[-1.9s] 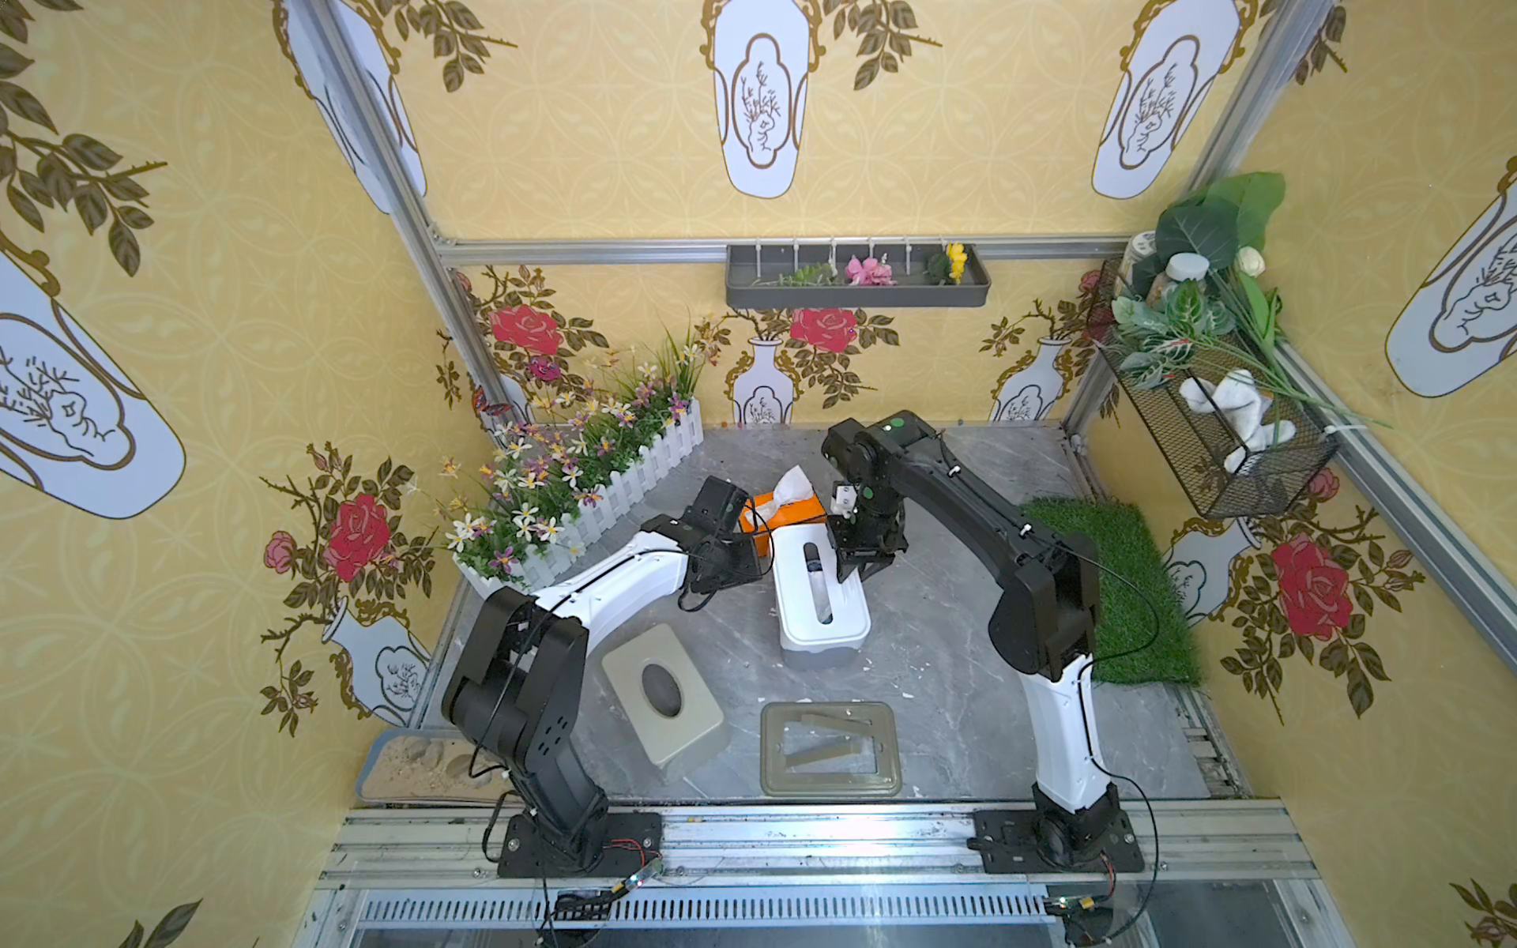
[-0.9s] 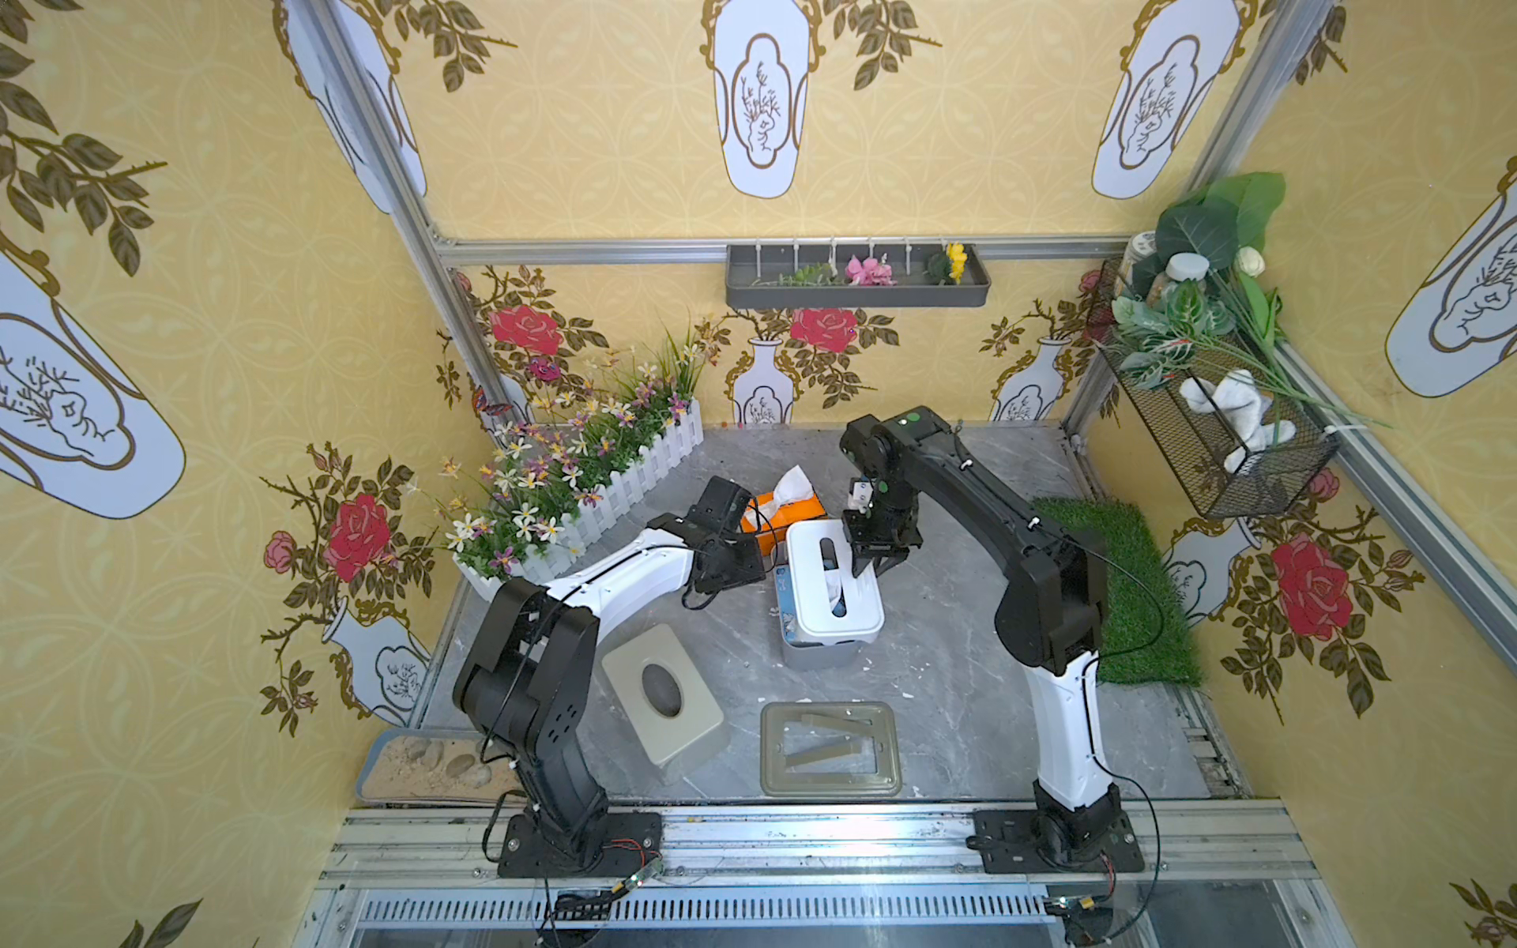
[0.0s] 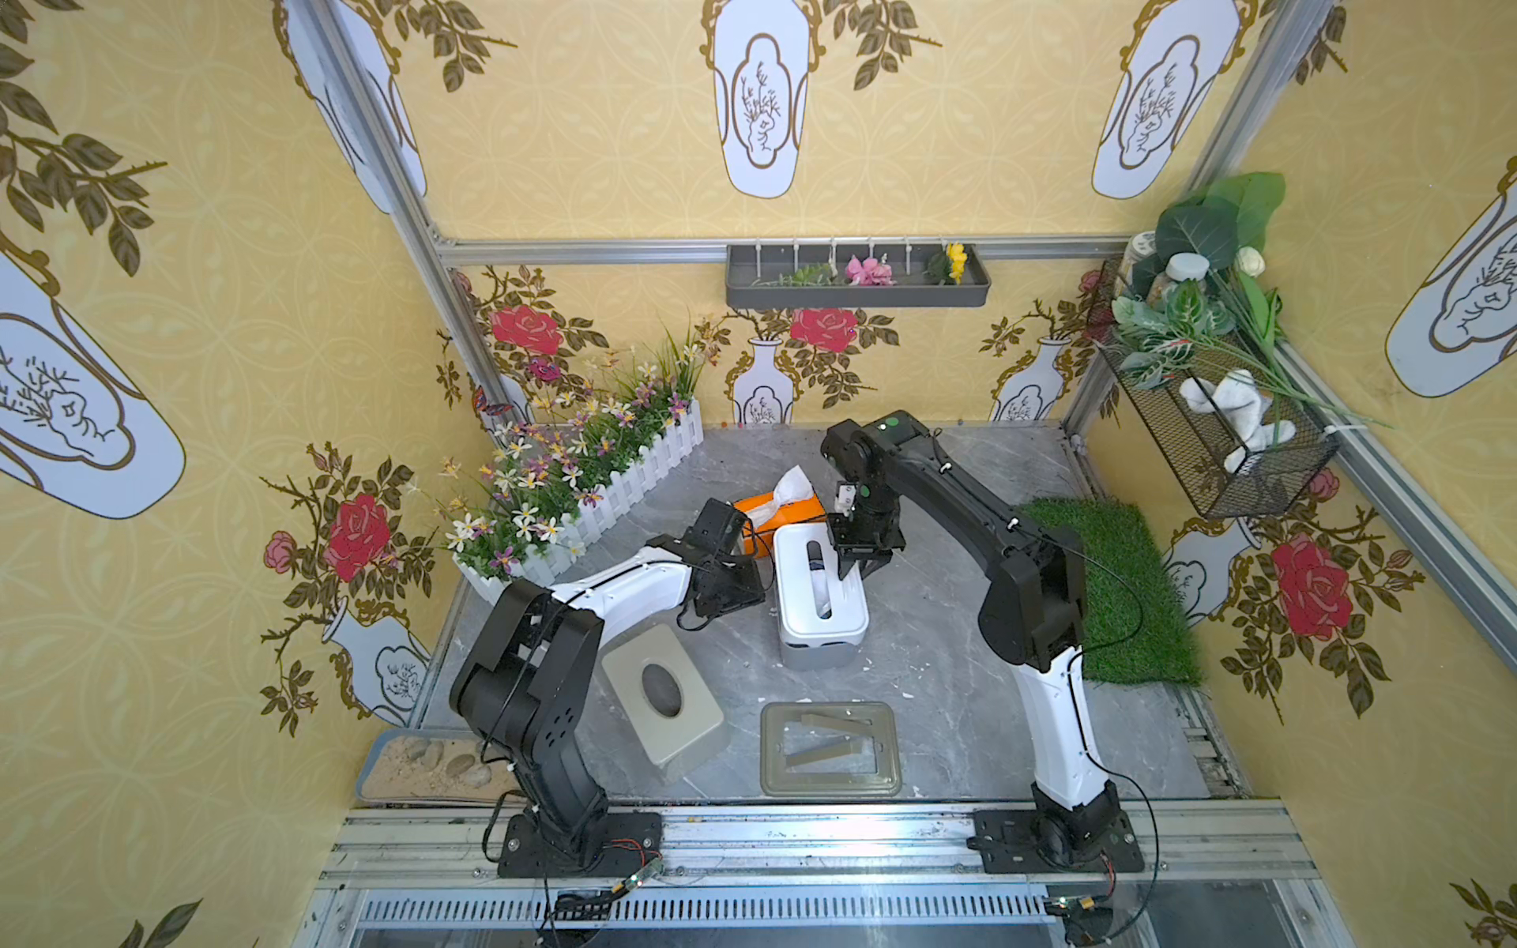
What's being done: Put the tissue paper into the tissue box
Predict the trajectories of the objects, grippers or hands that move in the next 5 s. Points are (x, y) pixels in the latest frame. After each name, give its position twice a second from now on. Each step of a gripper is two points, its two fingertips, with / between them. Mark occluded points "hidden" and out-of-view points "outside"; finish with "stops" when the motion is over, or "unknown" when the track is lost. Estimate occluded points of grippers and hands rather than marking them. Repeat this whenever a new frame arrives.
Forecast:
left gripper: (766, 600)/(763, 585) (771, 602)/(768, 588) (772, 603)/(770, 589) (767, 591)/(765, 576) (761, 555)/(759, 538) (779, 553)/(777, 536) (783, 564)/(781, 547) (784, 575)/(781, 559) (777, 585)/(775, 569) (763, 578)/(761, 562) (777, 578)/(776, 562)
right gripper: (841, 576)/(865, 576) (837, 574)/(860, 574) (837, 579)/(860, 576) (837, 581)/(860, 579) (837, 583)/(860, 581) (837, 586)/(860, 583) (838, 588)/(863, 585) (837, 585)/(863, 581) (825, 588)/(846, 583) (806, 588)/(823, 590) (822, 583)/(839, 588)

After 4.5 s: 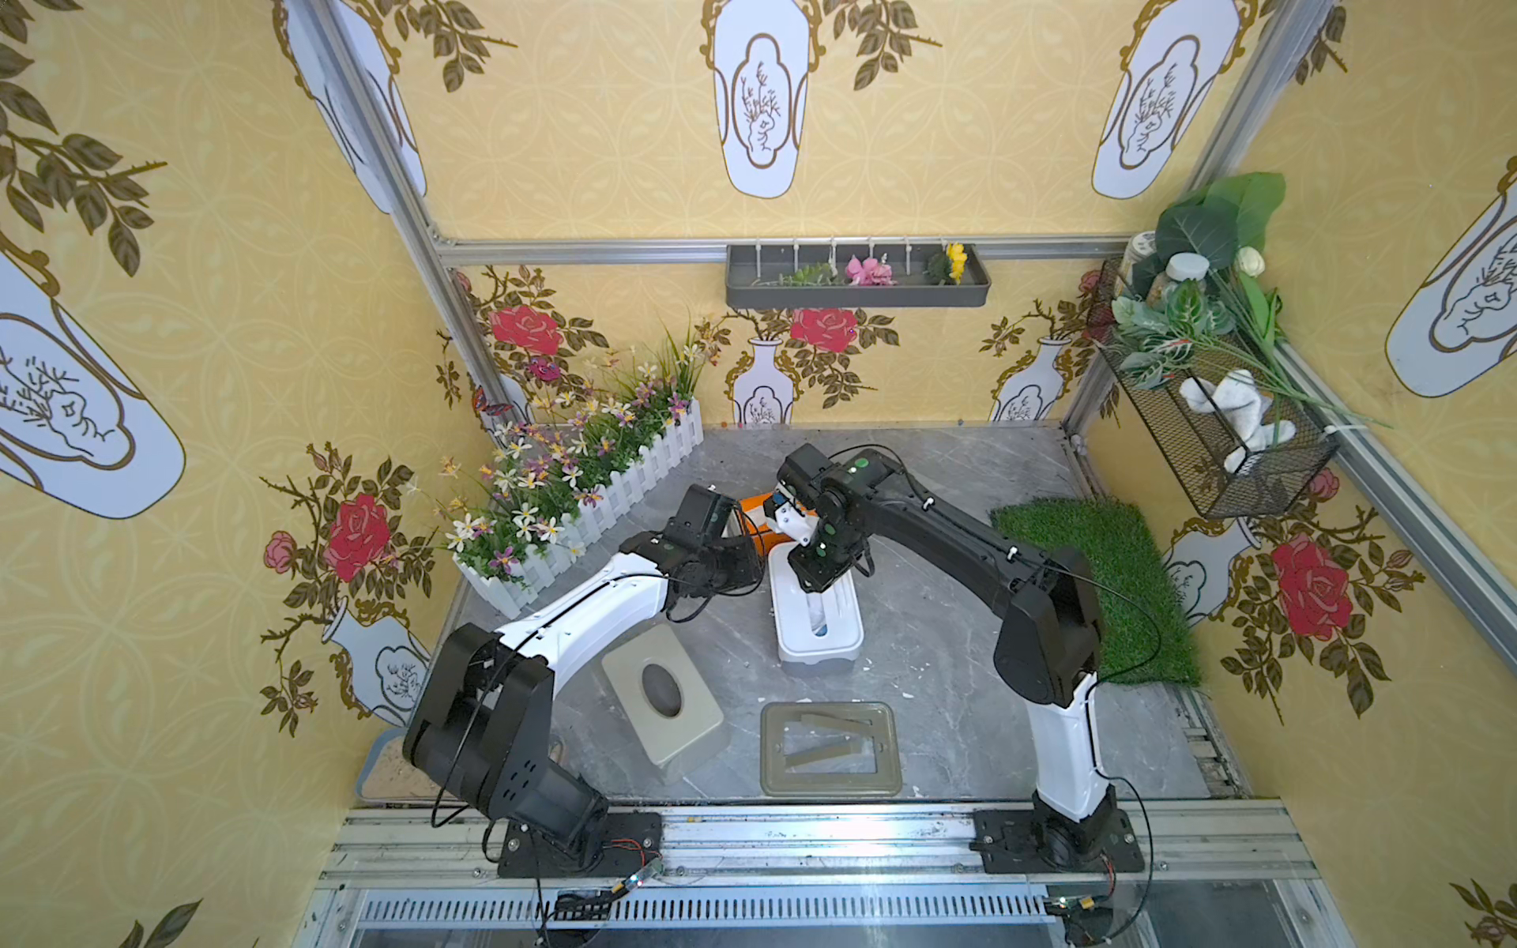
white slotted lid: (818, 597) (818, 597) (818, 597) (818, 597) (818, 597) (811, 601) (792, 613) (794, 619) stops
clear box with blue tissue pack: (815, 602) (815, 602) (815, 602) (815, 602) (815, 602) (809, 606) (792, 620) (794, 623) stops
left gripper: (756, 578)/(754, 562) (779, 578)/(777, 562) (802, 578)/(801, 562) (813, 585)/(816, 569) (795, 572)/(800, 559) (766, 575)/(771, 563) (767, 568)/(774, 556) (773, 557)/(777, 543) (758, 592)/(761, 578) (764, 614)/(767, 597) (761, 618)/(764, 601)
right gripper: (806, 588)/(823, 590) (824, 583)/(840, 588) (841, 578)/(858, 586) (854, 584)/(866, 596) (845, 592)/(851, 609) (826, 601)/(831, 616) (805, 636)/(812, 651) (811, 614)/(825, 628) (794, 609)/(811, 623) stops

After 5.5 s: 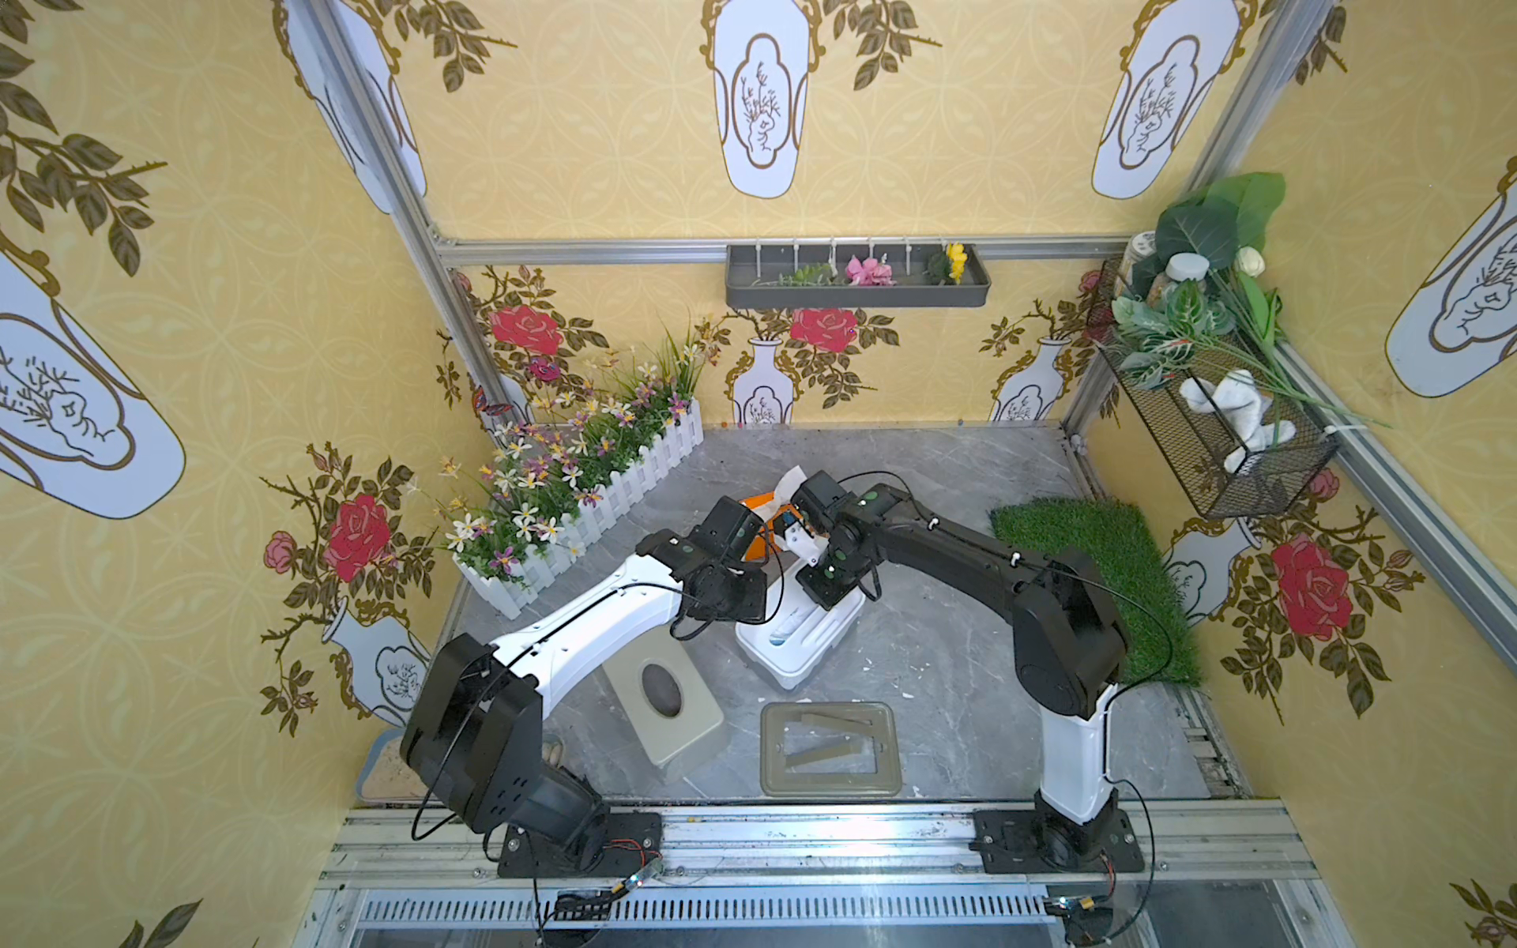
right gripper: (804, 592)/(823, 607) (802, 591)/(819, 605) (804, 591)/(820, 604) (805, 593)/(822, 605) (804, 595)/(820, 607) (801, 600)/(816, 612) (796, 609)/(811, 624) (799, 609)/(814, 625) (810, 591)/(824, 609) (821, 574)/(836, 593) (830, 563)/(845, 582)

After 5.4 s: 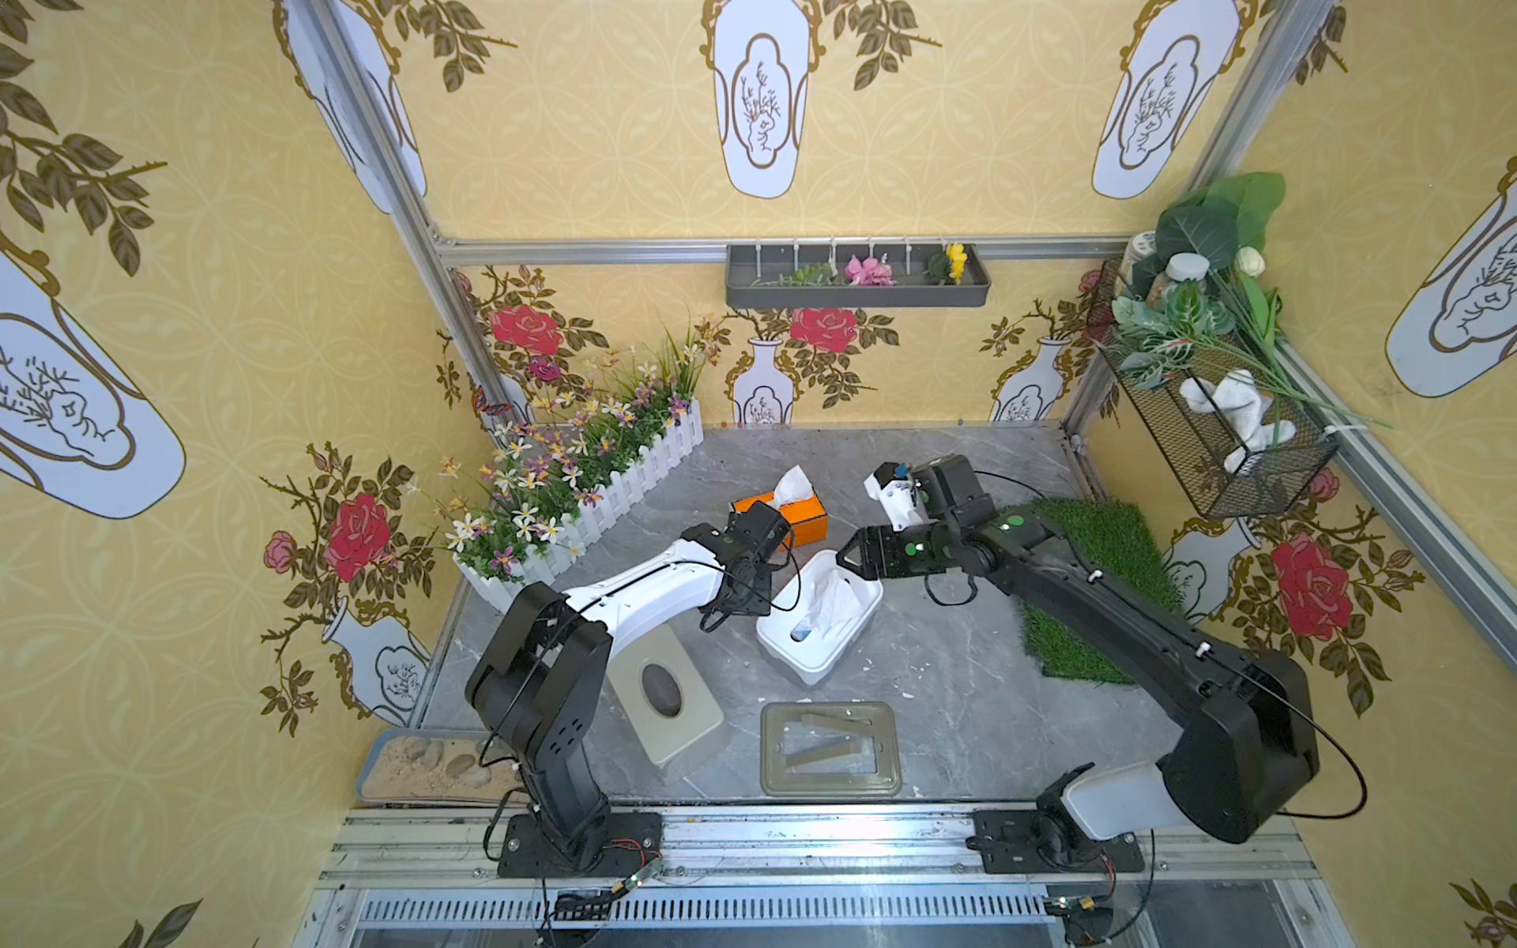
white slotted lid: (820, 614) (889, 628) (939, 633) (939, 633) (953, 638) stops
clear box with blue tissue pack: (820, 621) (887, 635) (936, 640) (936, 640) (951, 642) stops
beige tissue box: (661, 694) (661, 694) (661, 694) (661, 694) (661, 694) (669, 684) (696, 652) (761, 586) (798, 559) (814, 567) (828, 587)
left gripper: (758, 616)/(768, 607) (841, 623)/(851, 611) (884, 588)/(891, 571) (723, 654)/(745, 644) (638, 690)/(666, 683) (663, 671)/(682, 670) (688, 643)/(703, 642) (762, 582)/(766, 571) (801, 557)/(801, 544) (800, 544)/(800, 531) (775, 511)/(775, 495)
right gripper: (837, 555)/(853, 574) (927, 547)/(943, 574) (939, 576)/(955, 604) (854, 610)/(869, 635) (815, 628)/(830, 654) (835, 608)/(846, 634) (844, 592)/(854, 618) (825, 569)/(843, 596) (818, 555)/(844, 582) (815, 557)/(843, 581) (810, 573)/(831, 592)

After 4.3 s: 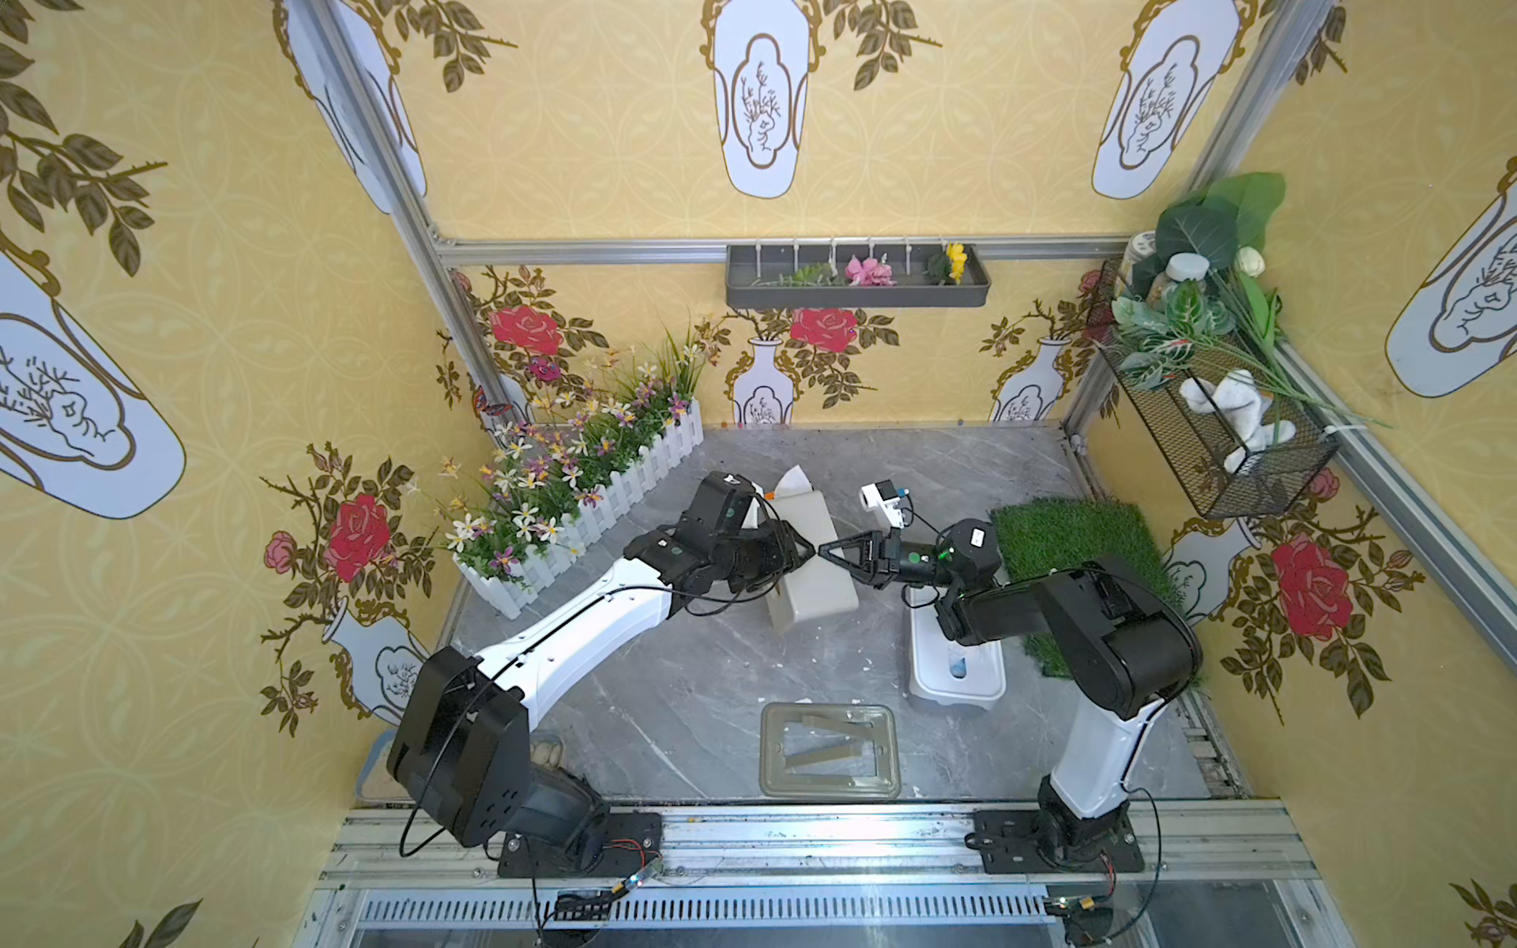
beige tissue box: (808, 559) (822, 579) (836, 599) stops
left gripper: (811, 557)/(811, 545) (785, 524)/(785, 510) (759, 492)/(759, 474) (745, 474)/(745, 454) (755, 476)/(755, 456) (757, 506)/(757, 485) (750, 543)/(750, 520) (754, 547)/(753, 523) (758, 558)/(755, 535) (754, 565)/(751, 545) (752, 549)/(751, 532)
right gripper: (818, 550)/(849, 576) (812, 567)/(836, 588) (806, 583)/(823, 600) (792, 570)/(805, 586) (809, 517)/(821, 532) (814, 492)/(827, 505) (799, 491)/(813, 503) (804, 485)/(820, 497) (817, 494)/(834, 506) (822, 498)/(838, 510) (829, 500)/(842, 516)

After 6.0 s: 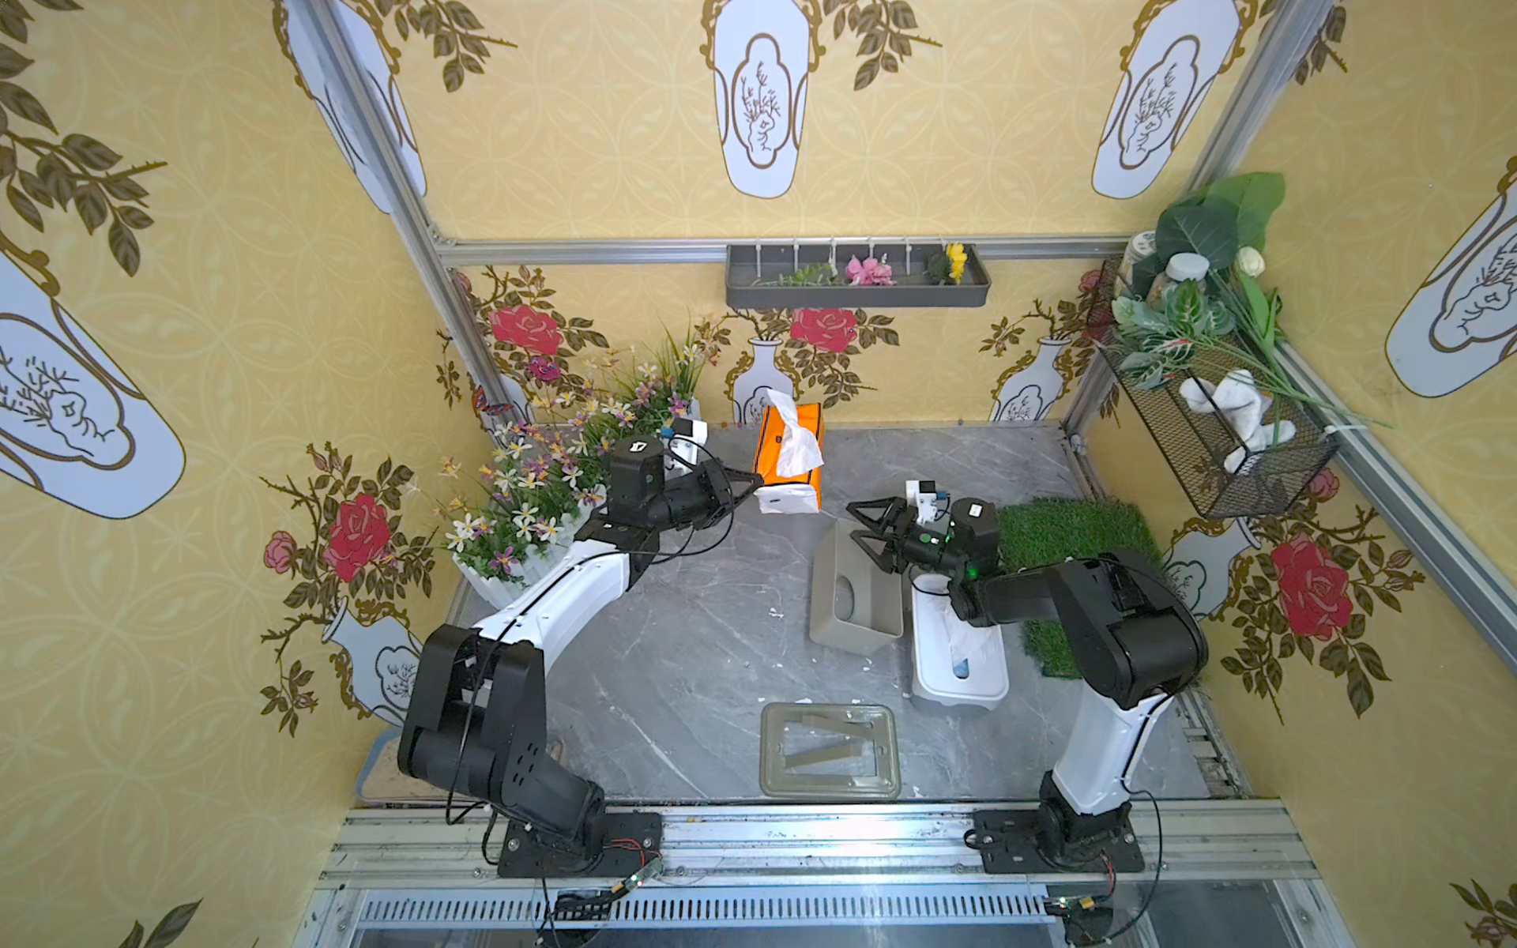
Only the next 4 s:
orange tissue pack: (789, 455) (803, 446) (815, 440) (827, 438) (831, 452) (842, 457) (853, 476) (856, 511) (849, 571)
left gripper: (756, 491)/(758, 479) (765, 485)/(772, 471) (776, 482)/(785, 468) (789, 486)/(796, 472) (797, 488)/(802, 476) (810, 498)/(817, 488) (819, 523)/(828, 511) (807, 538)/(809, 519) (773, 564)/(773, 543)
right gripper: (849, 507)/(853, 538) (847, 500)/(846, 526) (852, 489)/(846, 512) (868, 474)/(858, 495) (877, 474)/(870, 495) (877, 468)/(876, 492) (879, 490)/(883, 510) (877, 518)/(892, 539) (868, 562)/(879, 583)

